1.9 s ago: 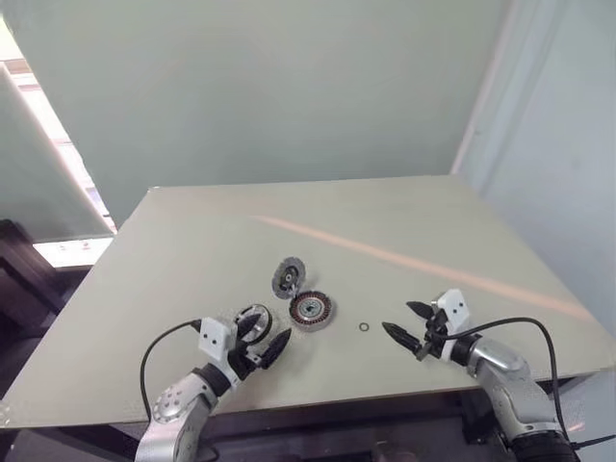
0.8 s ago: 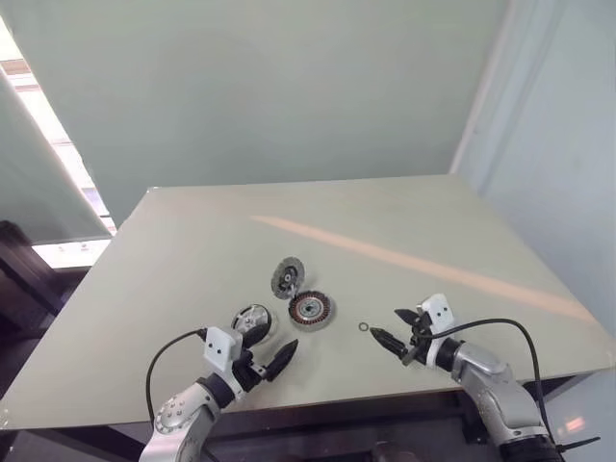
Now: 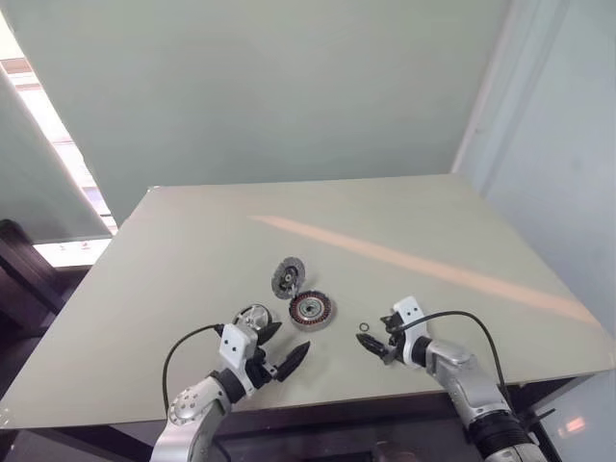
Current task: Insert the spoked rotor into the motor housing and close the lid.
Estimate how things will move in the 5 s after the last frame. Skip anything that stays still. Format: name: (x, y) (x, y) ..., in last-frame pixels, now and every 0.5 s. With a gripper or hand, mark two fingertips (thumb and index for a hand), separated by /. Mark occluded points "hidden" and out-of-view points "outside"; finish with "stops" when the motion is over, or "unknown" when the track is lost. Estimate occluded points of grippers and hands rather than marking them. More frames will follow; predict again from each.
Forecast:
small dark ring: (364, 326) (364, 326) (364, 326) (361, 326) (351, 309) (323, 300) (312, 303) (307, 307) stops
left gripper: (282, 322)/(311, 342) (286, 329)/(314, 348) (290, 332)/(318, 353) (291, 333)/(319, 354) (290, 333)/(318, 354) (288, 329)/(316, 350) (285, 330)/(312, 351) (277, 329)/(306, 349) (274, 330)/(303, 350) stops
right gripper: (355, 334)/(380, 319) (351, 332)/(374, 315) (352, 330)/(372, 316) (357, 327)/(360, 323) (347, 309)/(351, 305) (321, 301)/(323, 297) (310, 304)/(313, 301) (304, 308)/(307, 304) stops

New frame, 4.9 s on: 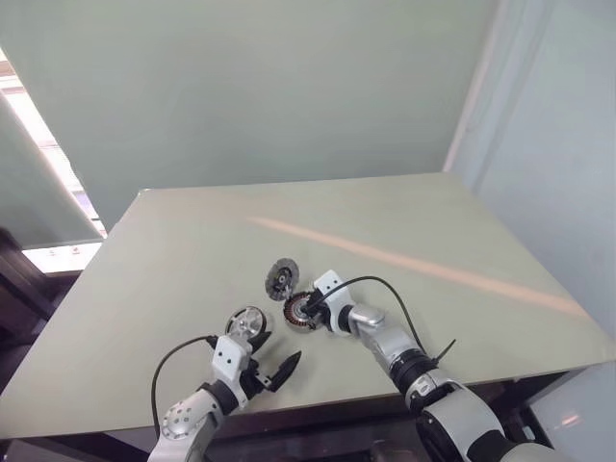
small dark ring: (304, 309) (304, 309) (304, 310) (305, 310) (304, 310) (303, 309) (301, 309) (302, 311) (302, 310) (297, 300) (293, 291)
left gripper: (271, 332)/(301, 351) (271, 332)/(301, 351) (259, 327)/(290, 344) stops
right gripper: (301, 310)/(304, 306) (301, 310)/(304, 306) (301, 311)/(304, 307) (302, 311)/(305, 307) (301, 311)/(304, 307) (300, 310)/(303, 306) (298, 310)/(301, 306) (299, 312)/(302, 308) (299, 311)/(302, 307) (295, 301)/(297, 297) (290, 291)/(293, 287)

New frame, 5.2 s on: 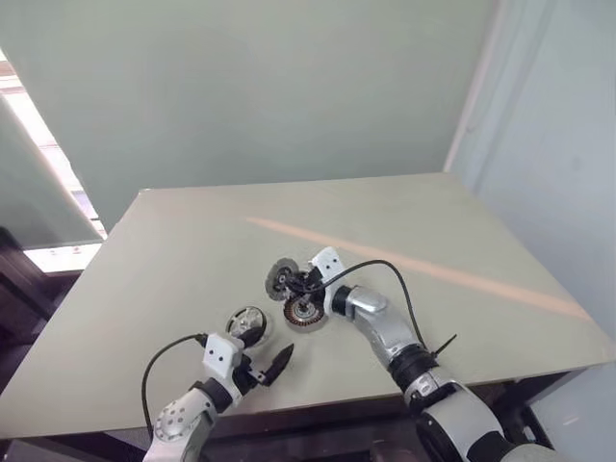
small dark ring: (288, 282) (327, 291) (362, 302) (374, 316) (376, 320) (375, 320) (374, 319) (374, 316) (349, 309) (332, 321) (329, 325)
motor housing with copper coils: (305, 312) (305, 312) (305, 312) (305, 312) (306, 312) (307, 311) (316, 314) (329, 323) stops
round gray motor lid: (282, 279) (282, 279) (282, 279) (282, 279) (283, 279) (285, 278) (295, 279) (305, 290) stops
silver spoked rotor: (246, 326) (246, 326) (246, 326) (246, 326) (246, 326) (246, 326) (246, 326) (246, 326) (246, 326) (256, 325) (270, 330)
left gripper: (264, 326)/(295, 344) (269, 322)/(299, 341) (272, 321)/(300, 341) (272, 325)/(301, 345) (274, 326)/(303, 346) (277, 326)/(305, 346) (279, 325)/(308, 345) (279, 323)/(308, 342) (278, 321)/(306, 341) (276, 323)/(305, 343) (276, 326)/(305, 346)
right gripper: (285, 283)/(288, 279) (323, 291)/(327, 287) (358, 302)/(361, 298) (370, 316)/(374, 313) (372, 320)/(376, 316) (371, 320)/(374, 316) (370, 320)/(373, 316) (370, 316)/(373, 313) (346, 309)/(349, 305) (329, 322)/(332, 319) (325, 326)/(329, 322)
hand on the right: outside outside outside outside outside outside (300, 262)/(312, 266) (308, 272)/(320, 275) (297, 268)/(316, 275) (250, 304)/(246, 324) (269, 309)/(262, 337)

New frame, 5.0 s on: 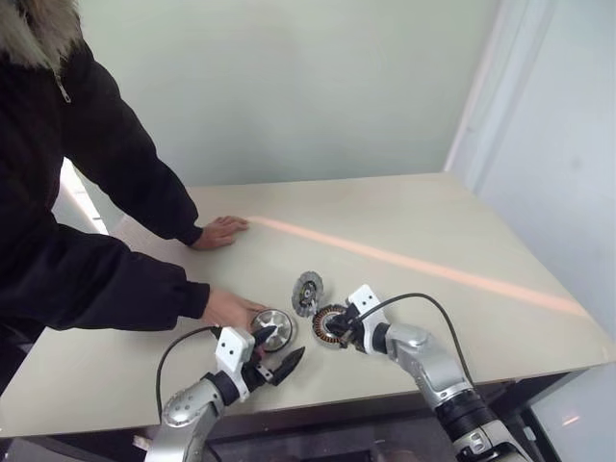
right gripper: (325, 326)/(329, 322) (326, 326)/(329, 322) (328, 325)/(331, 321) (329, 325)/(332, 321) (328, 325)/(332, 321) (321, 321)/(343, 300) (338, 316)/(342, 312) (331, 325)/(334, 321) stops

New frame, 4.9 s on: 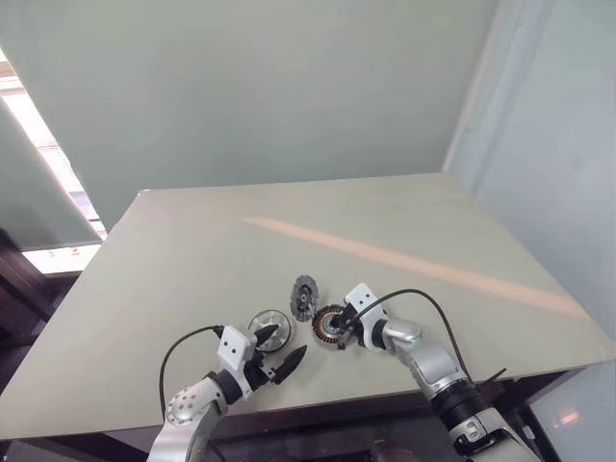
left gripper: (279, 325)/(307, 346) (279, 324)/(308, 345) (279, 322)/(308, 344) (279, 322)/(308, 344) (280, 322)/(309, 343) (281, 322)/(309, 342) (283, 320)/(311, 340) (283, 320)/(311, 340) (261, 347)/(286, 349) (253, 344)/(272, 341) (268, 330)/(276, 329)
right gripper: (330, 324)/(333, 320) (328, 325)/(331, 321) (326, 325)/(329, 321) (331, 324)/(333, 320) (332, 317)/(335, 313) (333, 316)/(335, 312) (331, 323)/(334, 319) (340, 301)/(343, 297) (351, 310)/(354, 306) (352, 318)/(355, 314) (352, 322)/(355, 319)

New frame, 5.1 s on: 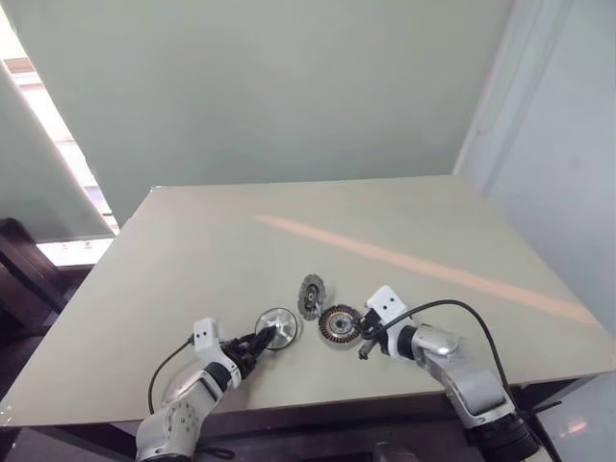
silver spoked rotor: (276, 328) (280, 338) (272, 339) (283, 328) (285, 328) (287, 327) (285, 328) (271, 328) (279, 332) (307, 330) (330, 320)
left gripper: (270, 327)/(276, 326) (270, 339)/(275, 342) (263, 342)/(268, 344) (272, 333)/(278, 334) (270, 322)/(276, 320) (281, 315)/(287, 315) (285, 332)/(291, 332) (270, 332)/(277, 332) (279, 337)/(284, 337) (305, 338)/(311, 338) (327, 326)/(333, 328)
right gripper: (352, 323)/(355, 320) (355, 325)/(358, 321) (355, 325)/(358, 321) (353, 324)/(356, 320) (353, 324)/(356, 320) (355, 325)/(358, 321) (355, 327)/(358, 324) (357, 328)/(360, 324) (364, 330)/(367, 326) (374, 333)/(377, 330) (380, 335)/(383, 332)

